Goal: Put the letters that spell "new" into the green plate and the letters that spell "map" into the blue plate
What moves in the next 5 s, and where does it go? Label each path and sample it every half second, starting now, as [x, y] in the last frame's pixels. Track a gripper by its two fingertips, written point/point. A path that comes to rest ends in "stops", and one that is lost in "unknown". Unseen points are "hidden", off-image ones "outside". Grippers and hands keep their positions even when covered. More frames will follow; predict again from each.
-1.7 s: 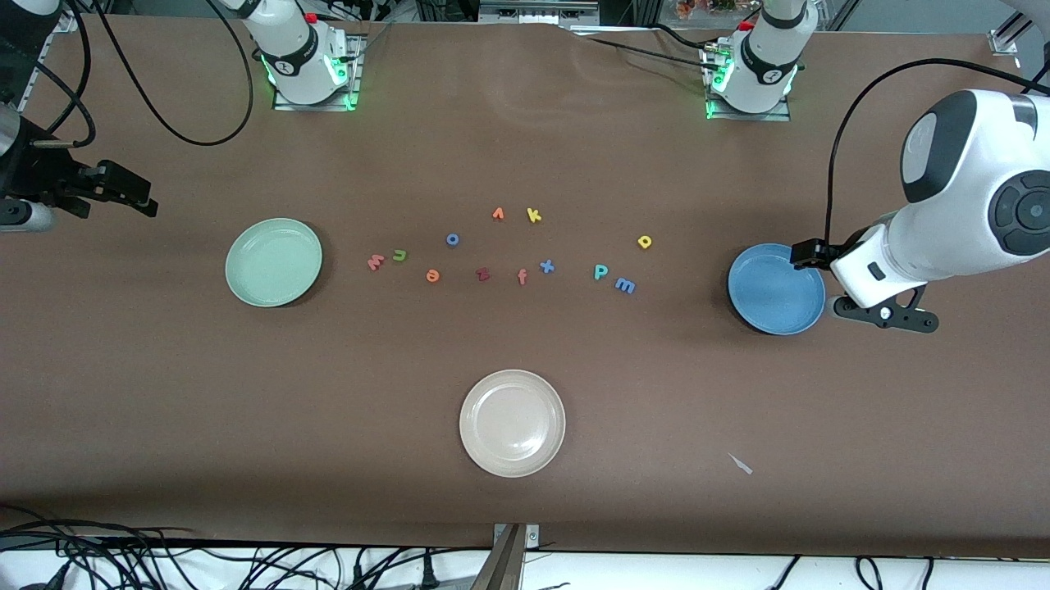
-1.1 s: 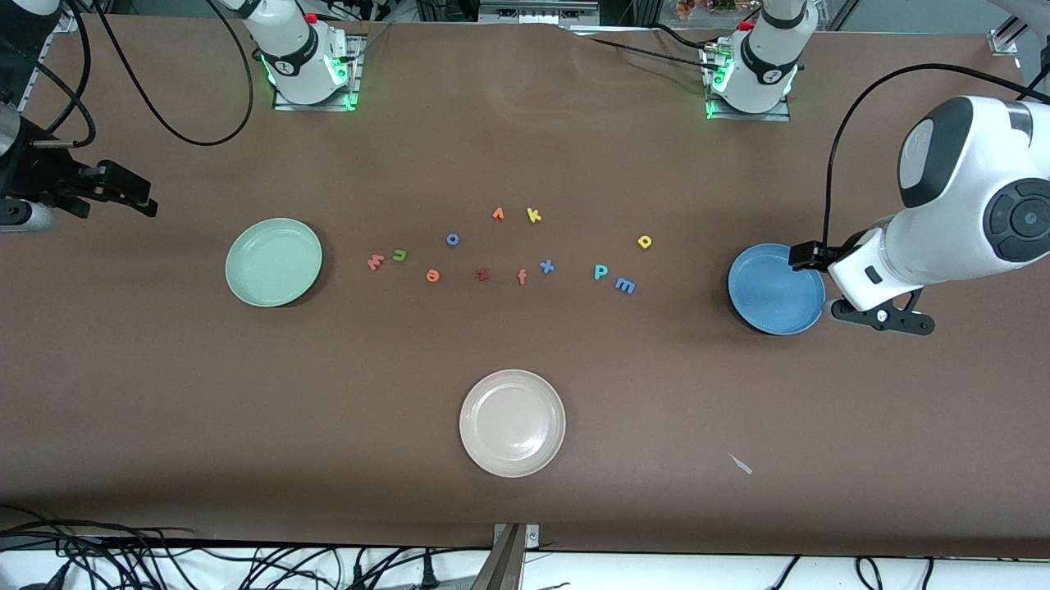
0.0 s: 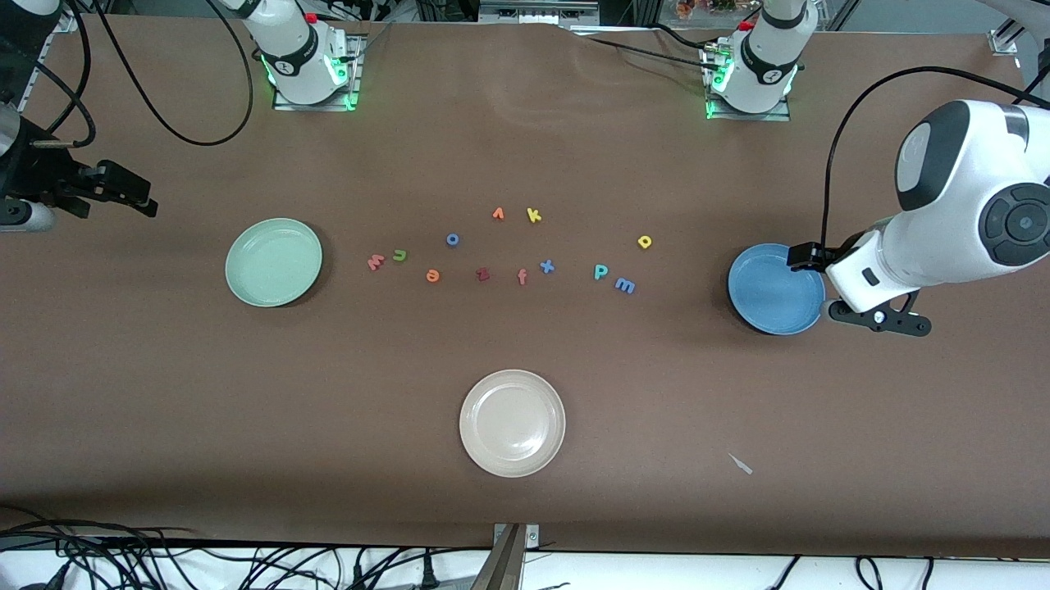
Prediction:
robot's left gripper: [795, 264]/[852, 275] [795, 264]/[851, 275] [787, 262]/[841, 273] [786, 262]/[841, 272] [793, 264]/[848, 275] [795, 266]/[850, 276] [794, 265]/[849, 276] [792, 265]/[848, 276] [792, 265]/[848, 276] [792, 265]/[847, 275] [756, 262]/[810, 271]

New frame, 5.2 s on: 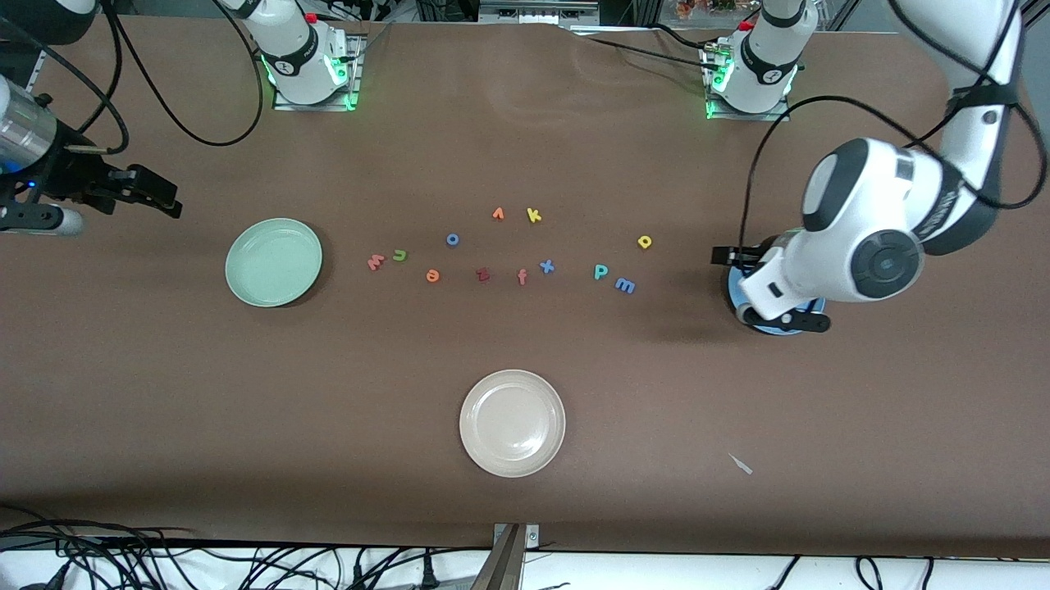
robot's left gripper: [722, 257]/[773, 263] [663, 255]/[709, 256] [637, 243]/[679, 243] [629, 241]/[667, 241] [627, 241]/[657, 240] [629, 241]/[654, 240] [633, 241]/[650, 241] [634, 241]/[647, 241] [637, 245]/[650, 244] [686, 252]/[701, 251] [763, 269]/[778, 270]
robot's right gripper: [116, 209]/[177, 212] [196, 229]/[246, 244] [299, 241]/[337, 265] [353, 252]/[374, 272] [363, 261]/[376, 274] [369, 259]/[385, 274] [368, 257]/[386, 274] [369, 257]/[385, 273] [373, 262]/[381, 270] [356, 265]/[364, 272] [291, 263]/[301, 270]

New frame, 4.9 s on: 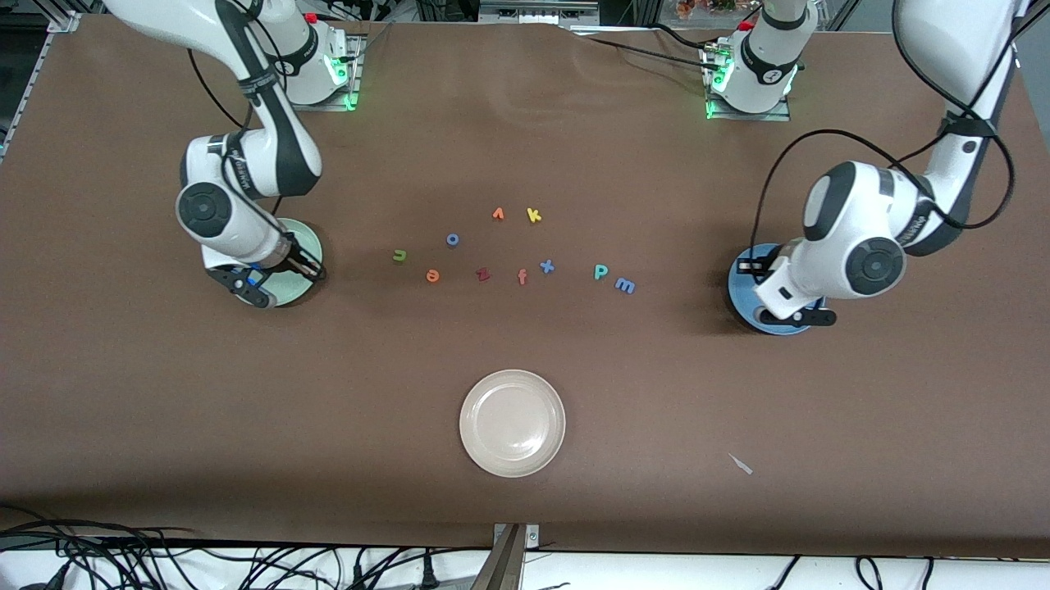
robot's left gripper: [749, 267]/[764, 267] [796, 275]/[811, 276] [790, 284]/[810, 286] [750, 297]/[792, 297] [685, 297]/[724, 278] [632, 304]/[661, 274] [618, 302]/[639, 272] [612, 288]/[628, 266] [612, 288]/[626, 269] [613, 291]/[627, 273] [615, 294]/[626, 278]
robot's right gripper: [299, 265]/[309, 272] [285, 250]/[295, 256] [280, 245]/[300, 255] [273, 244]/[309, 263] [333, 244]/[370, 261] [359, 253]/[395, 267] [376, 251]/[412, 262] [387, 252]/[414, 259] [395, 256]/[407, 259] [384, 262]/[395, 265] [302, 259]/[314, 261]

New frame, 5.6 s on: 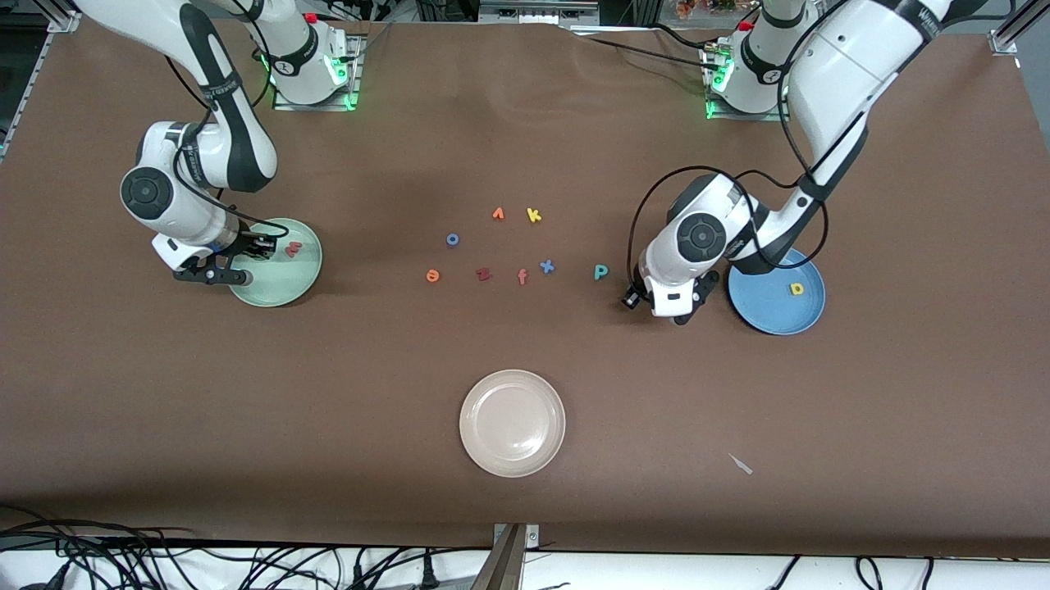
orange letter e: [433, 275] [433, 275] [433, 275] hidden hidden [433, 277] [431, 282] hidden hidden [282, 283] [285, 284]
robot's left gripper: [630, 293]/[637, 284] [697, 281]/[707, 273] [753, 274]/[765, 270] [768, 273]/[782, 269] [728, 285]/[767, 269] [638, 280]/[672, 255] [589, 275]/[621, 253] [588, 271]/[608, 258] stops
robot's right gripper: [254, 254]/[266, 255] [242, 253]/[272, 255] [279, 250]/[321, 260] [360, 250]/[396, 270] [407, 269]/[435, 288] [428, 271]/[447, 284] [425, 282]/[435, 289] [346, 277]/[357, 283] [266, 277]/[279, 280] [253, 276]/[288, 283] [229, 254]/[277, 264]

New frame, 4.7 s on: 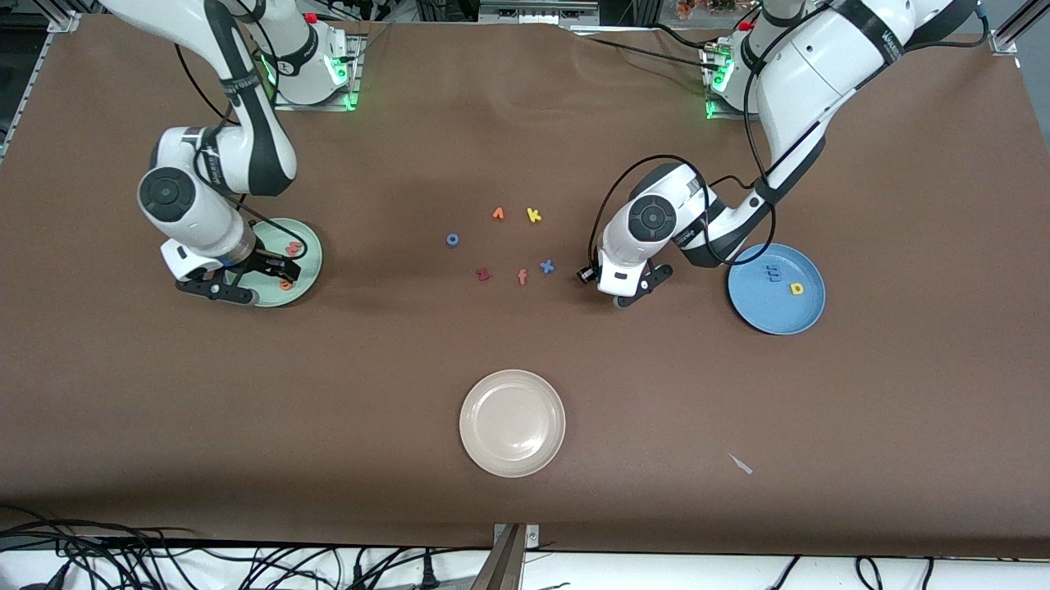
robot's left gripper: [588, 275]/[605, 264] [590, 276]/[602, 268] [591, 276]/[601, 268] [592, 280]/[607, 270] [594, 281]/[606, 272] [595, 280]/[605, 273] [609, 292]/[619, 285] [644, 294]/[655, 287] [714, 290]/[726, 284] [750, 282]/[763, 278] [743, 289]/[774, 279]
robot's right gripper: [245, 269]/[289, 278] [212, 250]/[264, 258] [144, 223]/[206, 226] [98, 209]/[162, 212] [89, 200]/[153, 198] stops

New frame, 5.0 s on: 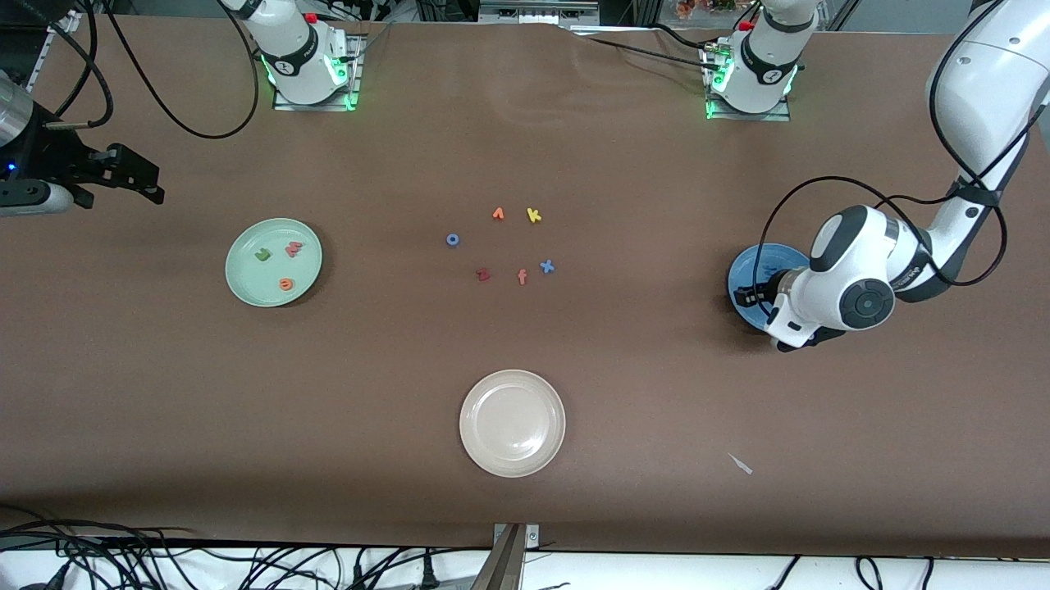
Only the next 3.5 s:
robot's left gripper: [742, 291]/[776, 280] [735, 310]/[782, 298] [753, 312]/[806, 303] [802, 304]/[856, 300] [821, 305]/[873, 301] [834, 275]/[889, 275] [825, 282]/[877, 282] [825, 282]/[877, 282]

